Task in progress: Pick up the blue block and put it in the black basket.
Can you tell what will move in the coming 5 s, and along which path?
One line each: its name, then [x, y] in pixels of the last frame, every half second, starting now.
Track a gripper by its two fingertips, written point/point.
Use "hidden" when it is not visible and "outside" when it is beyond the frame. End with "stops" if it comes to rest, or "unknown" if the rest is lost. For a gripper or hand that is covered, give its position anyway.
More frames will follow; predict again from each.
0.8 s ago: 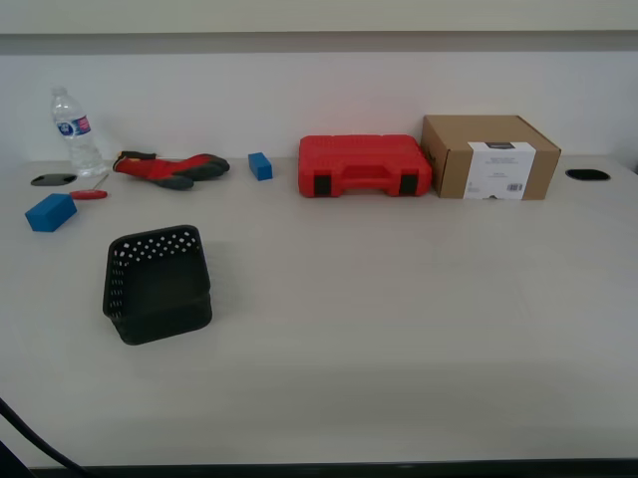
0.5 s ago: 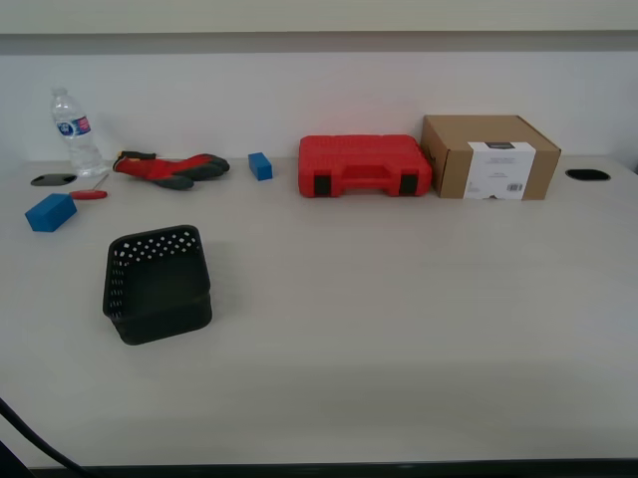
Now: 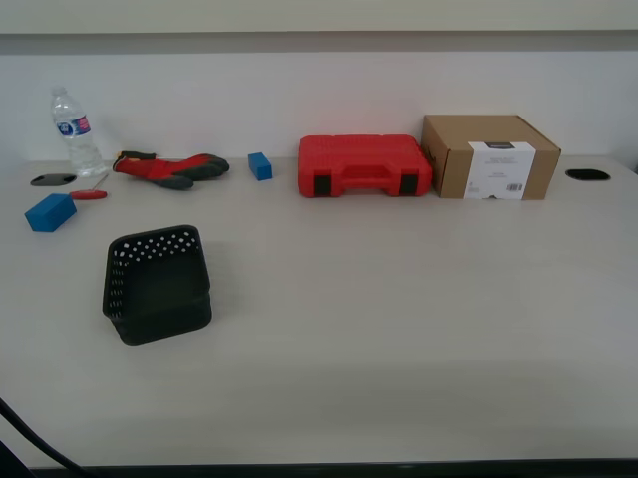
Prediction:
large blue block: [51, 212] [51, 212] [51, 212] [51, 212] [51, 212] [51, 212] [65, 194] [116, 133] [154, 182] [157, 243] [161, 286]
robot's left gripper: outside outside outside [26, 58]/[26, 58] [54, 163]/[54, 163] [33, 183]/[52, 187] [69, 214]/[87, 215] [98, 120]/[113, 115] [170, 198]/[187, 201] [154, 252]/[174, 256] [141, 259]/[180, 266]

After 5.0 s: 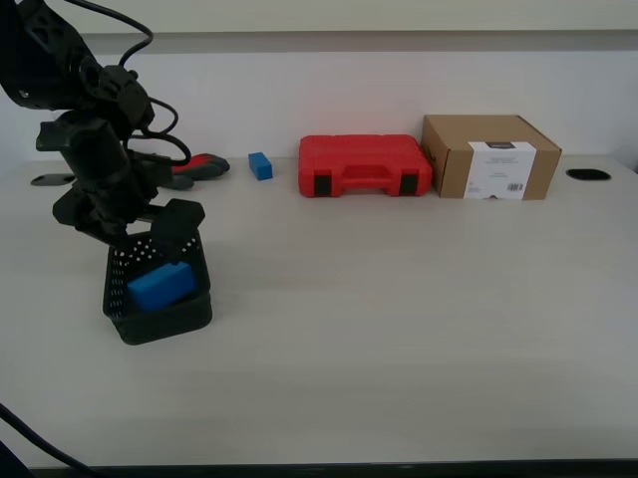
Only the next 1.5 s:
robot's left gripper: [141, 259]/[180, 266] [173, 230]/[173, 230] stops

